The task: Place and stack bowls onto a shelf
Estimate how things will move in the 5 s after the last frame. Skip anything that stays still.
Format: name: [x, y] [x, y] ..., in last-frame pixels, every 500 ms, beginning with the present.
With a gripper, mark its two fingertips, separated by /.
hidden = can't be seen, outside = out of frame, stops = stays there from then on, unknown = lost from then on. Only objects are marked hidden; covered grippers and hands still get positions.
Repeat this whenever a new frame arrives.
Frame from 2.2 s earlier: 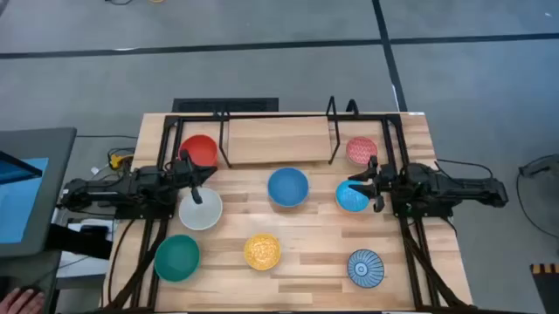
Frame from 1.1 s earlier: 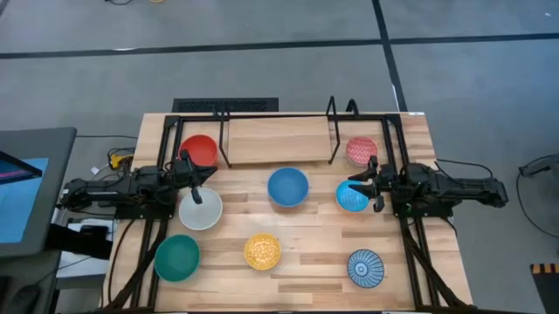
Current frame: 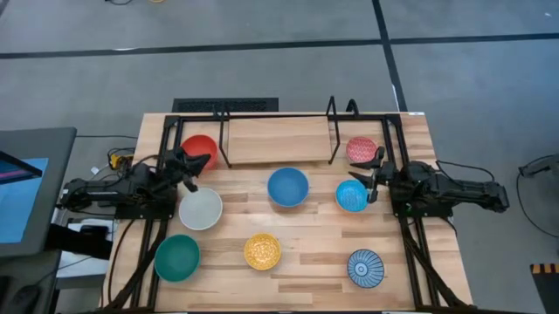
red bowl: [198, 153] [198, 153] [198, 153] [198, 153] [198, 153] [200, 152] [203, 149] [201, 146] [200, 143] [208, 128] [217, 113]
robot's left gripper: [211, 156]/[211, 156] [205, 134]/[205, 134] [189, 118]/[191, 119] [184, 127]/[193, 127] [174, 150]/[182, 149] [181, 167]/[188, 165] [184, 158]/[191, 156] [187, 161]/[190, 161] [181, 146]/[181, 146] [180, 109]/[180, 109] [194, 104]/[194, 104]
robot's right gripper: [349, 172]/[350, 165] [357, 157]/[356, 153] [366, 138]/[364, 138] [341, 137]/[344, 136] [329, 147]/[335, 145] [327, 151]/[333, 149] [326, 153]/[332, 151] [327, 151]/[333, 149] [327, 152]/[332, 150] [328, 153]/[330, 152] [328, 148]/[329, 147]

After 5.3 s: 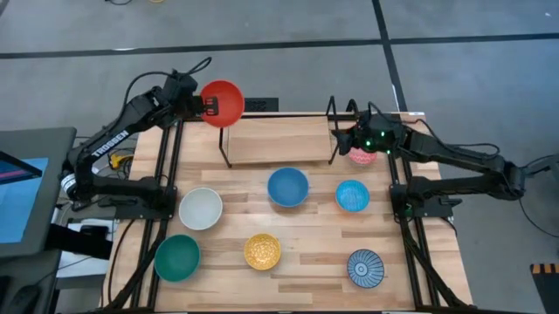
red bowl: [222, 104] [241, 108] [265, 111] [276, 113] [286, 116] [301, 121] stops
robot's left gripper: [203, 101]/[203, 101] [228, 101]/[228, 101] [250, 94]/[250, 94] [256, 96]/[256, 96] [248, 110]/[255, 115] [242, 135]/[248, 141] [231, 133]/[236, 138] [238, 142]/[243, 147] [231, 136]/[238, 140] [219, 150]/[226, 155] [217, 179]/[223, 184]
robot's right gripper: [331, 130]/[331, 130] [318, 113]/[319, 112] [288, 107]/[296, 95] [288, 100]/[293, 94] [298, 100]/[299, 100] [310, 112]/[310, 112] [312, 113]/[313, 112] [305, 112]/[310, 106] [298, 120]/[304, 112] [315, 149]/[320, 141] [328, 179]/[331, 175]

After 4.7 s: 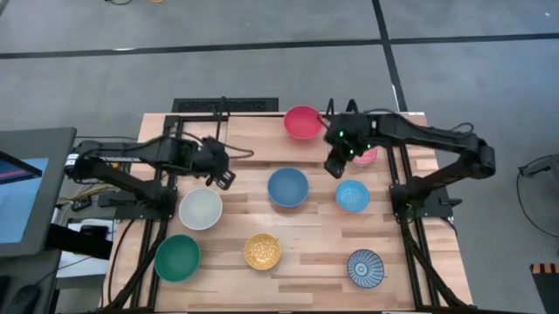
white bowl: [200, 208] [200, 208] [200, 208] [200, 208] [200, 208] [223, 191] [250, 172] [267, 161] [276, 155] [298, 122] [300, 108]
robot's left gripper: [218, 163]/[224, 168] [215, 187]/[221, 192] [216, 197]/[223, 201] [218, 204]/[224, 208] [222, 209]/[228, 213] [233, 214]/[233, 214] [244, 188]/[244, 188] [256, 176]/[256, 176] [261, 177]/[260, 177] [253, 152]/[257, 163] [244, 151]/[251, 162]
robot's right gripper: [324, 165]/[328, 158] [326, 171]/[328, 168] [326, 155]/[329, 153] [317, 158]/[319, 155] [315, 161]/[320, 153] [306, 144]/[310, 137] [290, 141]/[293, 133] [280, 149]/[282, 137] [285, 143]/[285, 142] [302, 108]/[303, 108] [308, 95]/[308, 95]

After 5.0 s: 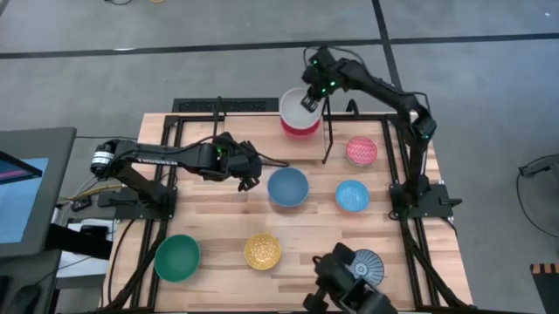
white bowl: [300, 108] [300, 120] stops
plain blue bowl: [287, 187] [287, 187] [287, 187] [287, 187] [287, 187] [287, 187] [286, 188] [296, 159] [299, 152] [301, 140] [300, 119]
robot's left gripper: [244, 151]/[251, 162] [241, 157]/[249, 168] [231, 159]/[240, 169] [242, 165]/[251, 174] [267, 173]/[276, 179] [270, 183]/[275, 187] [273, 180]/[273, 180] [282, 137]/[282, 137] [284, 138]/[285, 138] [267, 130]/[274, 136] [238, 116]/[248, 123]
robot's right gripper: [308, 95]/[308, 95] [304, 106]/[307, 102] [308, 114]/[313, 106] [306, 108]/[311, 100] [323, 128]/[329, 121] [334, 124]/[340, 117] [323, 135]/[327, 128] [306, 148]/[310, 139] [310, 138]/[310, 138] [309, 123]/[309, 123] [303, 102]/[304, 102]

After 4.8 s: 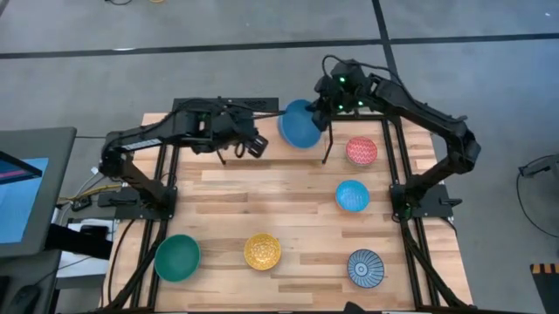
plain blue bowl: [300, 124] [301, 112] [302, 114] [300, 121] stops
robot's left gripper: [248, 120]/[257, 127] [224, 115]/[234, 122] [223, 119]/[233, 125] [223, 124]/[233, 130] [222, 122]/[232, 128] [217, 119]/[228, 123] [218, 120]/[228, 124] [216, 162]/[225, 169] [190, 216]/[195, 225] [183, 228]/[184, 238] [184, 230]/[185, 240]
robot's right gripper: [306, 108]/[306, 108] [308, 92]/[308, 91] [308, 102]/[308, 102] [306, 108]/[308, 106] [306, 104]/[312, 97] [307, 129]/[311, 121] [310, 131]/[313, 124] [307, 123]/[311, 114] [301, 123]/[304, 113] [304, 127]/[307, 118] [304, 127]/[307, 118]

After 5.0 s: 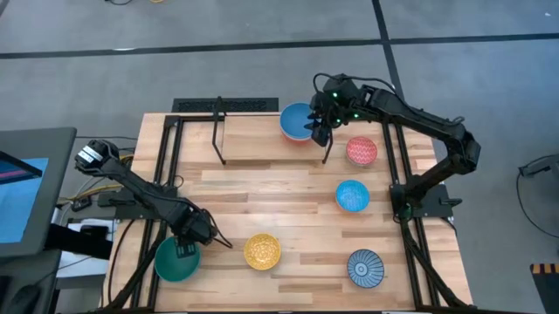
green bowl: [177, 257] [187, 257] [210, 242] [235, 206] [250, 164] [259, 123] [262, 108] [263, 106] [262, 101] [271, 99] [282, 101]
robot's left gripper: [184, 230]/[185, 240] [185, 236]/[186, 237] [201, 230]/[201, 230] [219, 194]/[219, 194] [235, 151]/[235, 151] [239, 111]/[239, 111] [242, 98]/[242, 98] [245, 98]/[245, 98] [241, 95]/[241, 95] [253, 95]/[253, 95] [259, 101]/[262, 102]
robot's right gripper: [304, 127]/[307, 118] [304, 127]/[307, 118] [303, 127]/[307, 119] [300, 137]/[302, 129] [294, 130]/[297, 121] [289, 107]/[296, 94] [285, 102]/[293, 89] [281, 104]/[289, 90] [280, 111]/[287, 96] [284, 98]/[291, 85] [296, 82]/[296, 82]

